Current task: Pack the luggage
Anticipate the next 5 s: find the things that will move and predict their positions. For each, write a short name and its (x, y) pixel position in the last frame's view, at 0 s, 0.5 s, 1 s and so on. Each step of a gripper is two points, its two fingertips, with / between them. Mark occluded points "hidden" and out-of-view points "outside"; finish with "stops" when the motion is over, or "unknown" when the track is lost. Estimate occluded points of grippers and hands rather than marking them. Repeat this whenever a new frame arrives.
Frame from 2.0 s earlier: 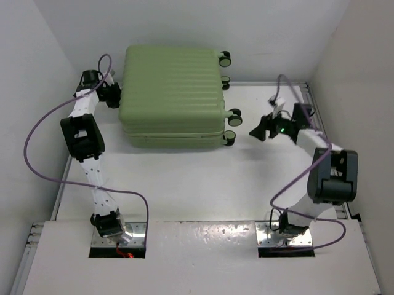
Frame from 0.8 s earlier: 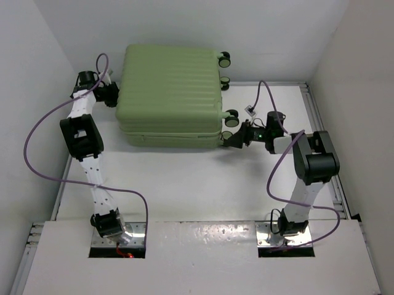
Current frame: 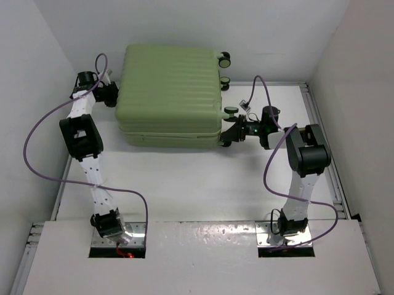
green hard-shell suitcase: (172, 96) (171, 96) (171, 93) (171, 92) (171, 92) (171, 92) (171, 93) (167, 96) (160, 108) (154, 114) (158, 110)
robot's left gripper: (125, 103)/(127, 103) (124, 104)/(126, 103) (122, 105)/(123, 104) (122, 105)/(123, 104) (122, 105)/(123, 104) (121, 105)/(125, 102) (112, 103)/(124, 97) (99, 94)/(112, 87) (75, 104)/(94, 96) (69, 132)/(89, 121) (94, 129)/(107, 121)
robot's right gripper: (220, 137)/(220, 136) (219, 136)/(219, 136) (223, 126)/(223, 126) (227, 109)/(227, 109) (222, 93)/(222, 93) (219, 87)/(221, 87) (227, 98)/(234, 98) (219, 104)/(222, 101) (195, 141)/(195, 135) (160, 164)/(158, 156) (184, 144)/(186, 135)

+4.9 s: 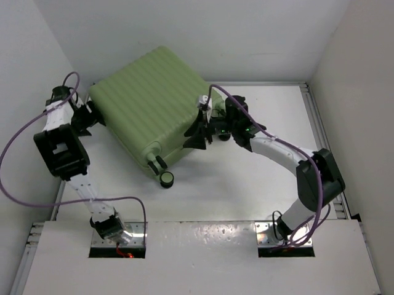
green hard-shell suitcase: (155, 111) (180, 100) (180, 100) (180, 100) (180, 100) (180, 100) (180, 100) (180, 100) (180, 98) (178, 97) (176, 95)
robot's left gripper: (93, 133)/(106, 124) (114, 92)/(131, 86) (100, 95)/(122, 95) (127, 132)/(147, 132) (130, 142)/(150, 139) (133, 143)/(152, 140) (135, 144)/(151, 140) (137, 143)/(150, 139) (141, 144)/(152, 139) (132, 138)/(143, 133) (126, 135)/(138, 130)
robot's right gripper: (183, 145)/(184, 136) (196, 141)/(199, 133) (201, 147)/(207, 140) (203, 160)/(214, 154) (187, 150)/(198, 145) (187, 143)/(193, 142) (193, 142)/(193, 142) (205, 142)/(205, 142) (216, 143)/(216, 143) (233, 134)/(233, 134) (234, 128)/(234, 128)

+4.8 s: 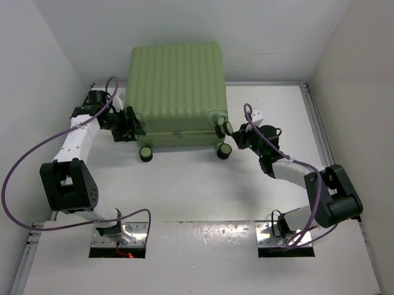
green hard-shell suitcase: (177, 96) (175, 92) (173, 92) (172, 91) (172, 91) (168, 92) (163, 93) stops
robot's left gripper: (131, 138)/(142, 133) (123, 128)/(135, 124) (121, 129)/(132, 125) (123, 129)/(134, 125) (122, 127)/(133, 123) (108, 124)/(120, 121) (93, 120)/(112, 115) (101, 92)/(121, 92) (107, 91)/(126, 90) stops
robot's right gripper: (234, 133)/(234, 133) (230, 117)/(230, 117) (227, 91)/(227, 91) (221, 86)/(221, 86) (224, 86)/(225, 86) (267, 62)/(267, 62) (244, 83)/(249, 83) (225, 78)/(230, 81) (216, 88)/(220, 93) (220, 89)/(224, 94) (217, 86)/(222, 92)

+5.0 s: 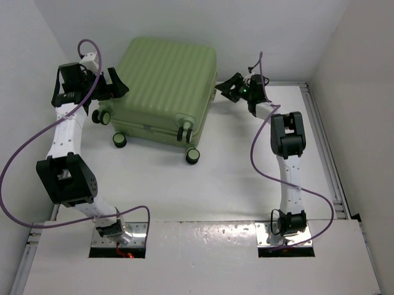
robot's left gripper: (109, 90)/(127, 88) (109, 90)/(127, 88) (109, 89)/(127, 87) (110, 88)/(128, 86) (110, 88)/(128, 86) (110, 88)/(128, 86) (110, 88)/(128, 86) (110, 88)/(128, 86) (110, 88)/(128, 86) (117, 86)/(136, 88) (115, 69)/(132, 69)

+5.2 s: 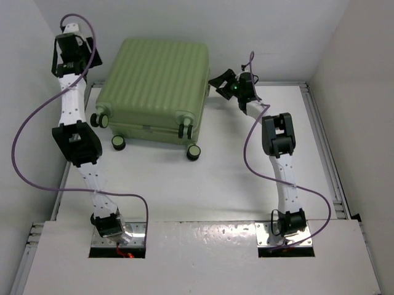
green hard-shell suitcase: (156, 93) (157, 93) (159, 93) (159, 95) (159, 95) (152, 94) (148, 95) stops
robot's left gripper: (82, 61)/(98, 57) (109, 82)/(119, 82) (102, 83)/(119, 83) (79, 50)/(100, 46) (127, 96)/(146, 93) (142, 111)/(161, 109) (154, 131)/(172, 137) (150, 138)/(168, 145) (151, 142)/(167, 149) (142, 130)/(158, 147) (83, 36)/(98, 37)
robot's right gripper: (209, 82)/(216, 89) (207, 82)/(214, 89) (207, 82)/(214, 89) (222, 84)/(230, 91) (212, 132)/(214, 132) (189, 146)/(191, 146) (184, 137)/(192, 137) (216, 96)/(225, 98) (204, 98)/(212, 103) (217, 91)/(223, 95) (222, 95)/(228, 98)

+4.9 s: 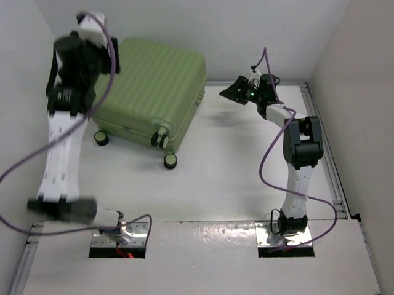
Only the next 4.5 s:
green hard-shell suitcase: (147, 95) (147, 95) (148, 95) (152, 96) (181, 109) (178, 109) (168, 101) (162, 96) stops
robot's left gripper: (95, 49)/(114, 52) (64, 72)/(73, 70) (91, 78)/(101, 77) (103, 65)/(114, 68) (142, 64)/(154, 72) (116, 43)/(135, 46) (86, 79)/(105, 95) (106, 120)/(116, 134) (111, 116)/(119, 132) (118, 127)/(122, 137)
robot's right gripper: (222, 93)/(228, 96) (223, 98)/(230, 101) (204, 109)/(208, 108) (201, 123)/(205, 119) (213, 147)/(217, 141) (193, 164)/(197, 155) (158, 150)/(164, 139) (181, 135)/(190, 128) (197, 140)/(207, 138) (182, 143)/(189, 138)

